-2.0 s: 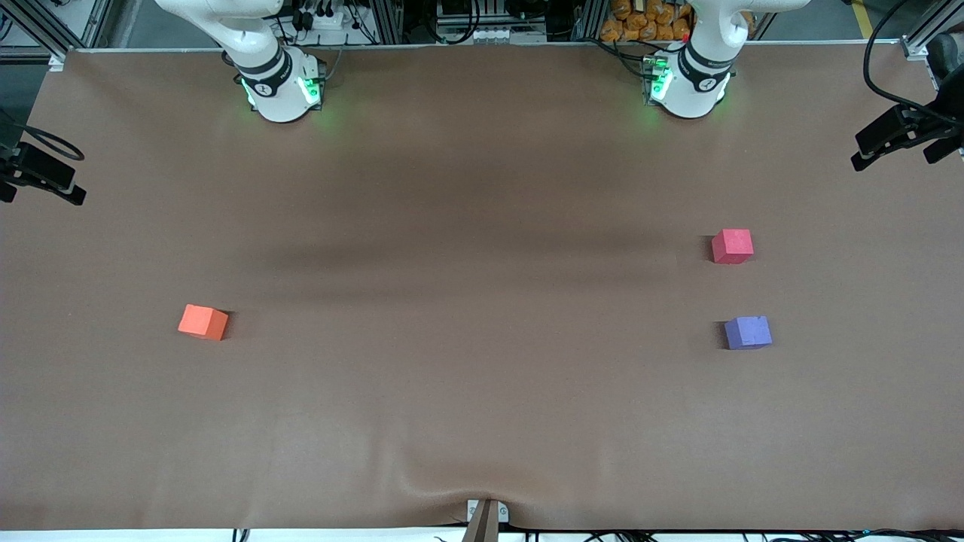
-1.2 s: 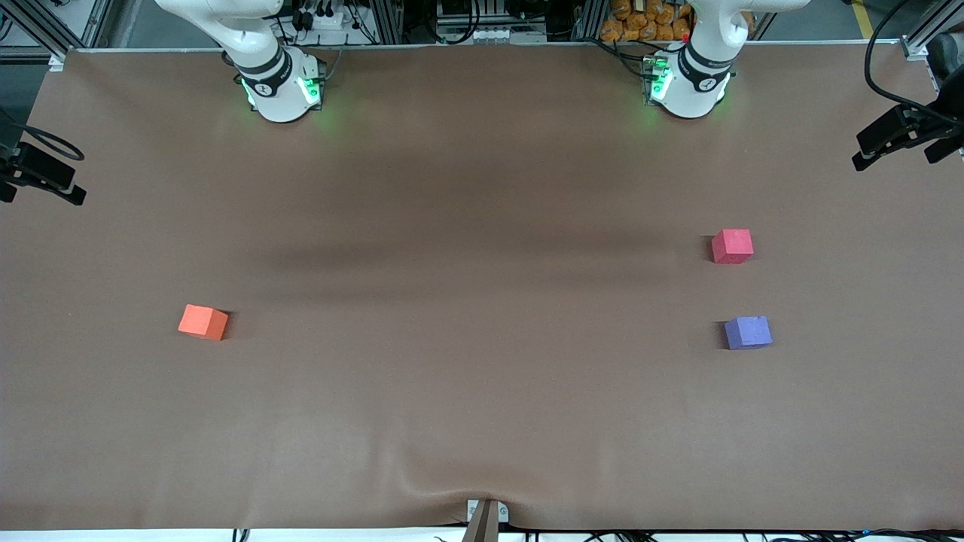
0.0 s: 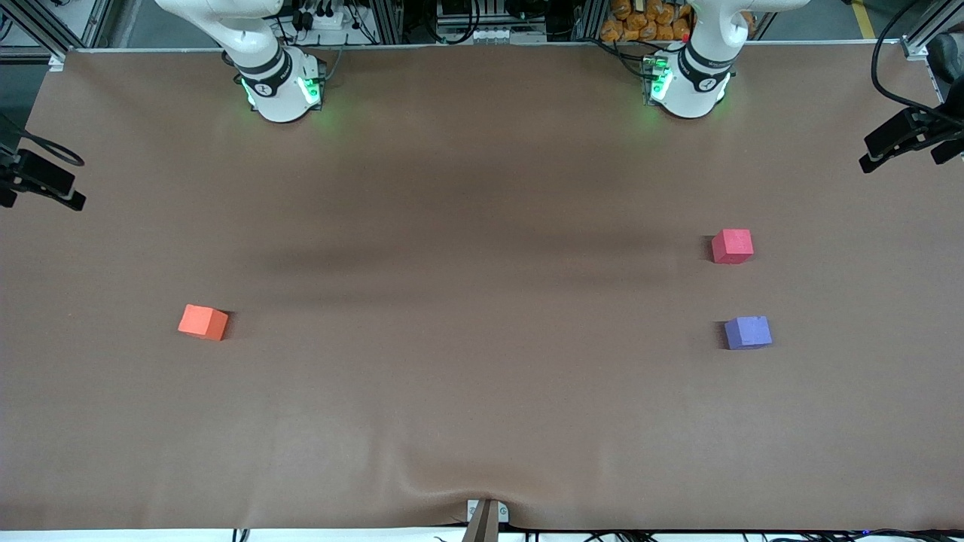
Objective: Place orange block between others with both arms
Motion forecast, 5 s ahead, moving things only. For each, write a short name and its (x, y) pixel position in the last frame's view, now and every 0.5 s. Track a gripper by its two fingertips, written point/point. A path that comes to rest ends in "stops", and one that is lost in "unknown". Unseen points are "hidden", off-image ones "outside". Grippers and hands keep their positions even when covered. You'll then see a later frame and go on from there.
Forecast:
orange block: (203, 322) (203, 322) (203, 322) (203, 322) (203, 322) (203, 322) (203, 322) (203, 322) (205, 321) (267, 316) (338, 311)
robot's left gripper: (866, 168)/(932, 159) (863, 174)/(929, 165) (863, 175)/(928, 166) (863, 175)/(928, 166) (863, 175)/(928, 165) (862, 175)/(927, 165) (861, 174)/(927, 165) (860, 174)/(926, 166) (854, 174)/(919, 166) (852, 174)/(917, 166) (837, 175)/(902, 169)
robot's right gripper: (17, 202)/(81, 205) (82, 249)/(136, 253) (108, 287)/(156, 292) (146, 308)/(189, 313) (158, 313)/(198, 319) (175, 316)/(214, 322) (174, 320)/(212, 325) (184, 322)/(211, 326) (185, 322)/(211, 324) (217, 329)/(243, 325) (322, 323)/(347, 313)

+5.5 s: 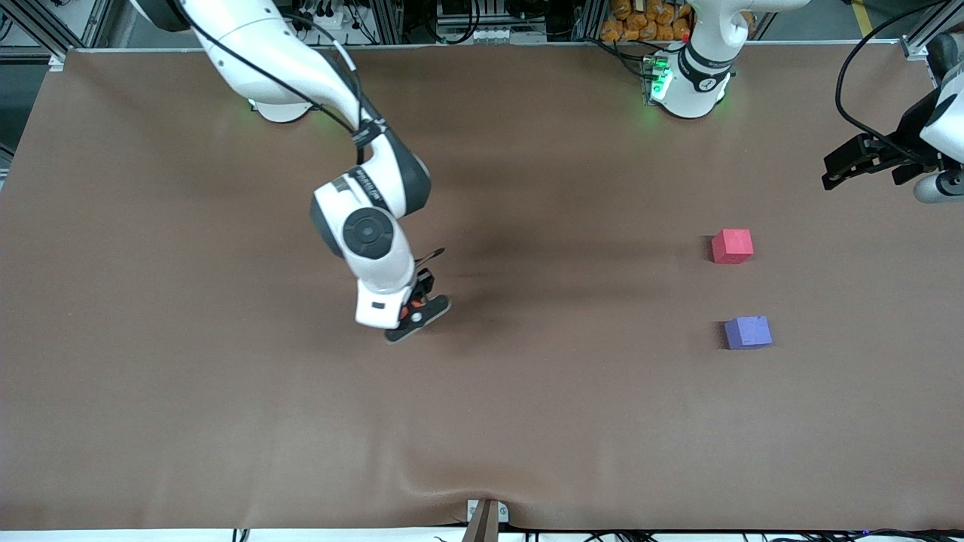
orange block: (410, 306) (452, 280) (465, 272) (491, 267) stops
robot's left gripper: (828, 184)/(892, 179) (827, 184)/(891, 179) (826, 185)/(891, 180) (801, 187)/(865, 184) (703, 220)/(761, 221) (643, 242)/(697, 243) (618, 253)/(670, 255) (539, 269)/(586, 260) (483, 283)/(525, 273) (471, 281)/(510, 272) (472, 281)/(511, 275)
robot's right gripper: (395, 315)/(417, 301) (440, 285)/(461, 273) (448, 278)/(471, 273) (476, 267)/(499, 266) (477, 270)/(500, 270) (479, 268)/(520, 266) (435, 295)/(479, 296) (388, 318)/(432, 317) (302, 332)/(348, 325) (192, 299)/(242, 290) (103, 243)/(157, 235)

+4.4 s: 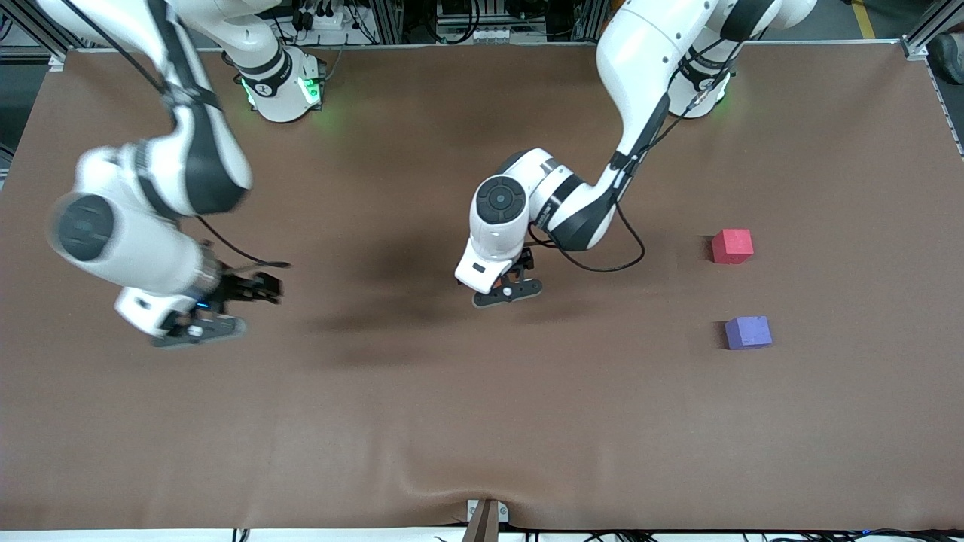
orange block: (493, 269) (493, 269) (493, 270) (498, 273) (504, 276) (556, 276) (635, 275) (714, 273) (745, 276) (747, 283) (744, 284)
robot's left gripper: (473, 282)/(513, 273) (471, 281)/(510, 275) (473, 280)/(510, 276) (476, 277)/(505, 275) (482, 275)/(504, 273) (545, 294)/(570, 289) (667, 284)/(695, 283) (724, 279)/(748, 279) (750, 285)/(774, 286) (741, 291)/(764, 291) (735, 293)/(758, 292)
robot's right gripper: (226, 309)/(275, 300) (110, 256)/(164, 248) (94, 210)/(150, 207) (55, 184)/(117, 182) (45, 171)/(108, 169) (23, 170)/(87, 171) stops

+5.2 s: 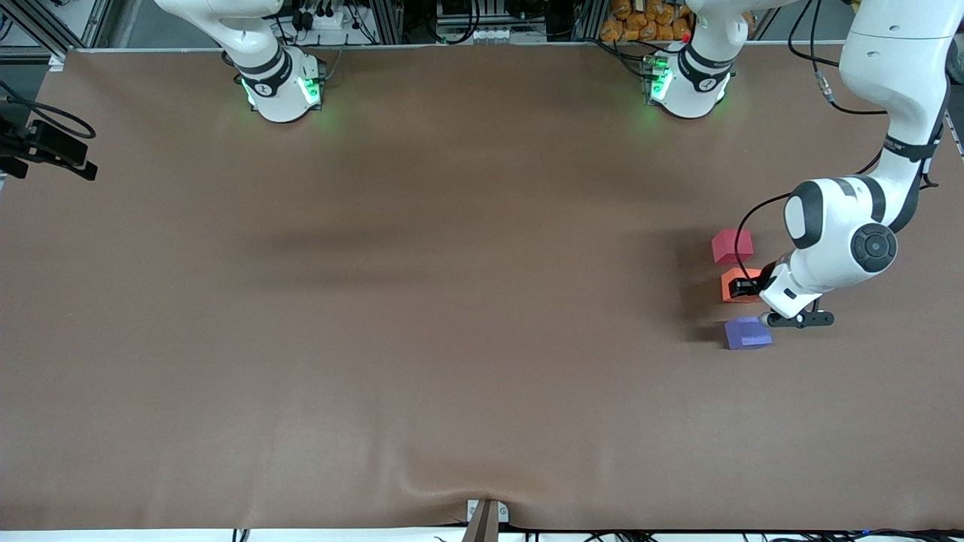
robot's left gripper: (734, 294)/(756, 293) (735, 297)/(757, 296) (734, 299)/(758, 297) (735, 306)/(774, 301) (755, 300)/(800, 294) (777, 282)/(830, 277) (809, 257)/(867, 251) (826, 238)/(888, 232) (844, 216)/(908, 208) (854, 196)/(916, 188) (847, 187)/(909, 180)

